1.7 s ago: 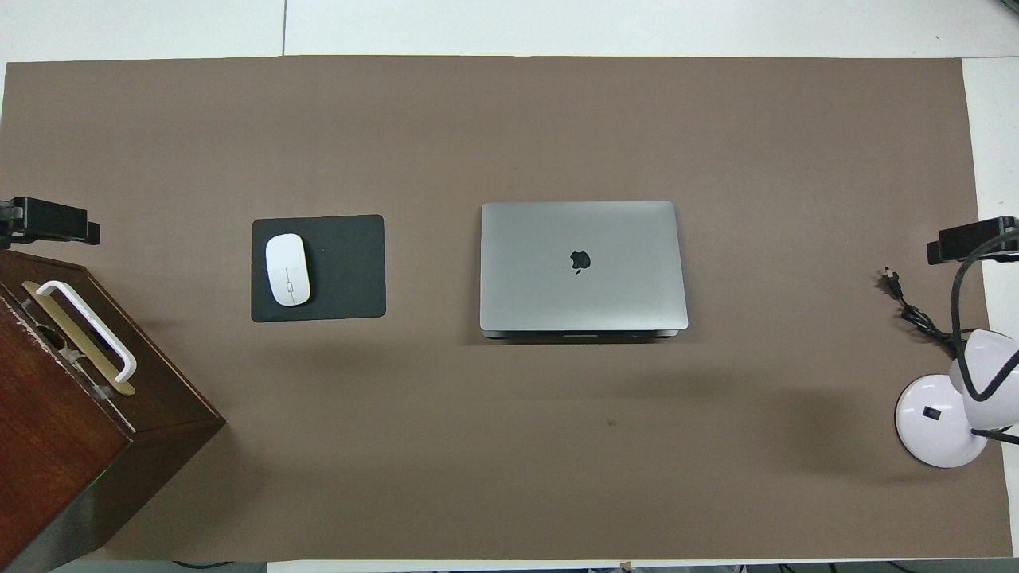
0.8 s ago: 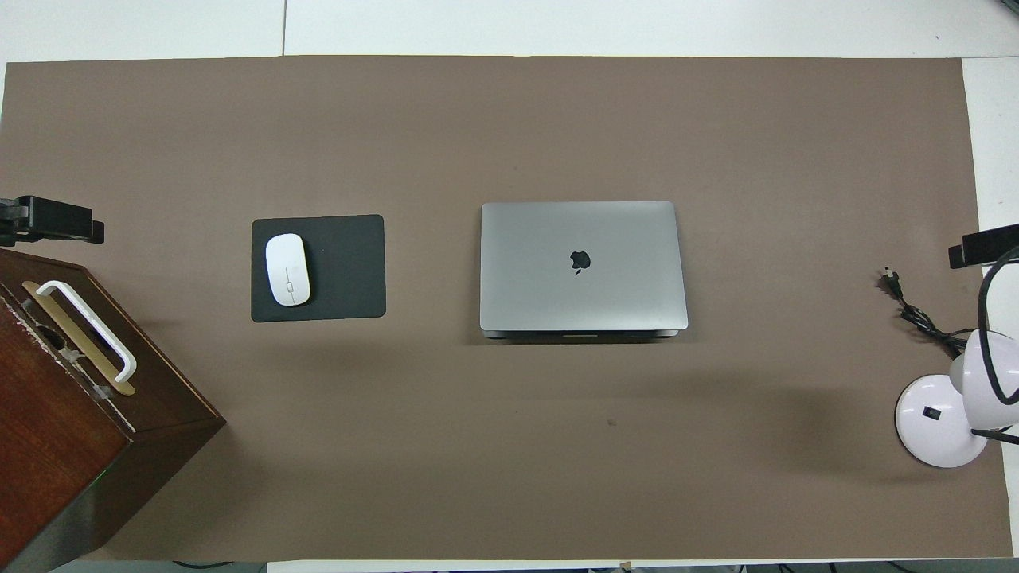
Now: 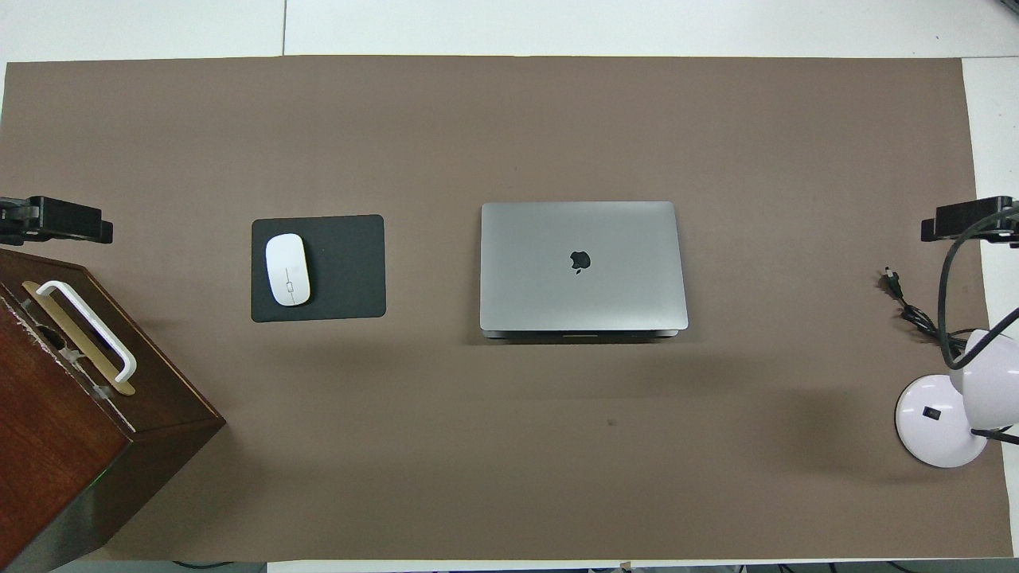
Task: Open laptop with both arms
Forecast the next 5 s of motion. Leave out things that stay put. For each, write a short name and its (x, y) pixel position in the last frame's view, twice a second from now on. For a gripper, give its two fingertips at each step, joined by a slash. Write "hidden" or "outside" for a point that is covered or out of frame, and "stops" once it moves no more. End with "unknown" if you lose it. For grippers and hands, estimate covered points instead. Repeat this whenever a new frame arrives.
robot's left gripper: (99, 231)/(15, 234) (87, 230)/(31, 235) (59, 221)/(58, 221) (79, 216)/(78, 216) (186, 227)/(185, 227) (288, 270)/(287, 270) (358, 321)/(357, 321) (408, 351)/(407, 351) (438, 349)/(437, 349) (458, 352)/(458, 351) (467, 355)/(466, 355)
robot's right gripper: (1013, 235)/(929, 228) (956, 241)/(886, 226) (921, 243)/(860, 220) (862, 247)/(806, 215) (782, 253)/(744, 203) (739, 247)/(712, 188) (681, 255)/(660, 197) (629, 274)/(615, 217) (604, 292)/(593, 234) (599, 325)/(590, 269) (595, 340)/(584, 286)

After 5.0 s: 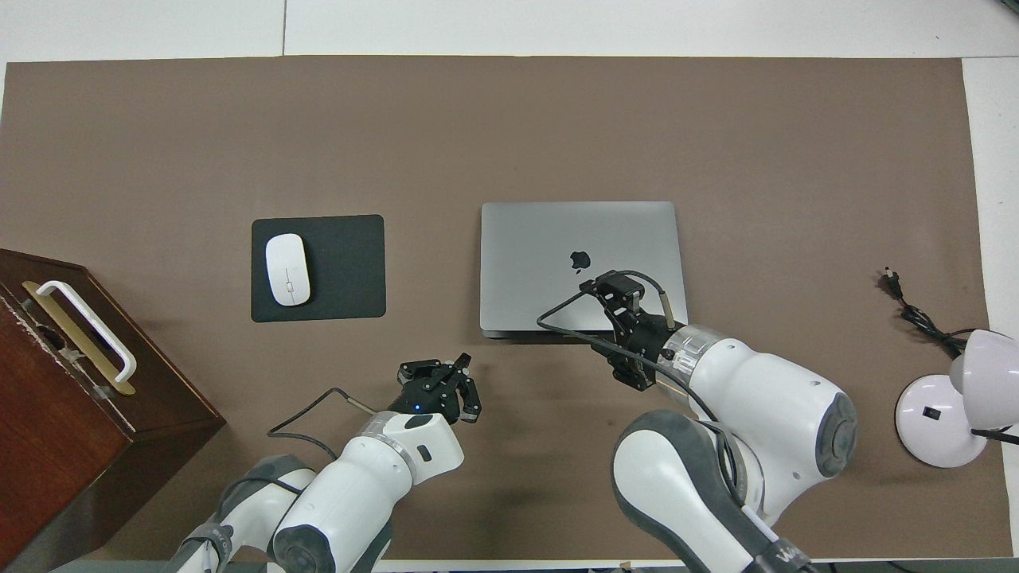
silver laptop: (583, 269) (583, 269) (583, 269) (583, 269) (583, 269) (584, 269) (585, 269) (586, 268) (586, 259) (586, 243) (586, 231)
robot's left gripper: (467, 355)/(466, 355) (483, 350)/(482, 350) (488, 342)/(488, 341) (492, 337)/(491, 337) stops
robot's right gripper: (595, 340)/(584, 286) (594, 345)/(582, 292) (597, 344)/(583, 293) (602, 332)/(587, 282) (601, 327)/(587, 276) (570, 313)/(558, 261) (568, 288)/(557, 235) (559, 248)/(551, 193) (564, 196)/(561, 136) (591, 151)/(590, 88) (598, 133)/(597, 70)

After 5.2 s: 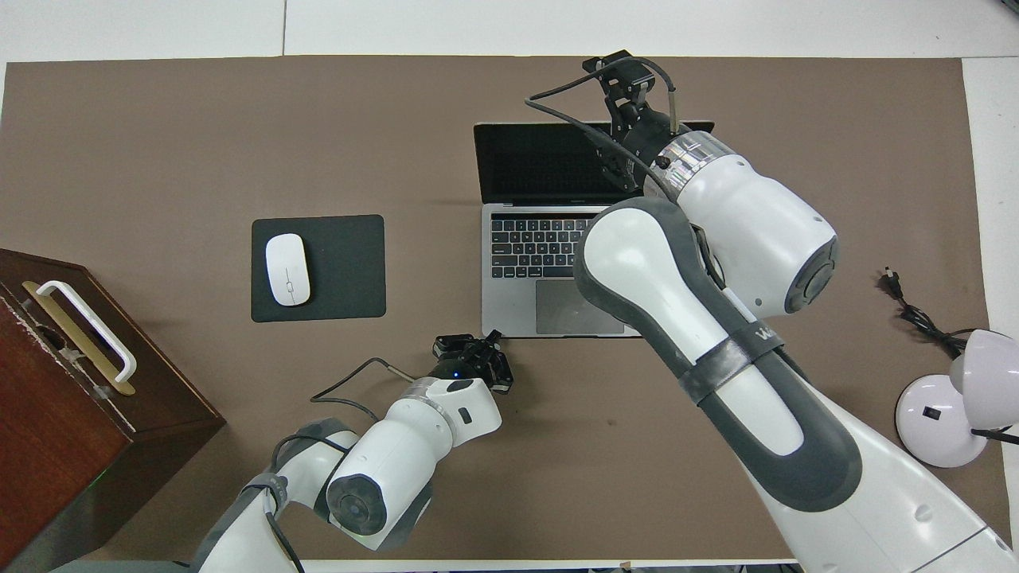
robot's left gripper: (497, 332)/(496, 331) (497, 332)/(496, 331) (497, 331)/(496, 331) (486, 323)/(486, 323) (455, 327)/(454, 327) (388, 327)/(387, 327) (337, 332)/(308, 325) (242, 305)/(169, 305) (139, 279)/(62, 291) (80, 230)/outside (95, 216)/(14, 232)
robot's right gripper: (589, 127)/(587, 62) (567, 120)/(562, 51) (635, 97)/(612, 29) (872, 172)/(812, 140) outside/(939, 235) (993, 258)/(904, 258) (964, 257)/(876, 260) (969, 255)/(880, 258) (977, 249)/(887, 252) (992, 245)/(900, 247) (989, 246)/(897, 248)

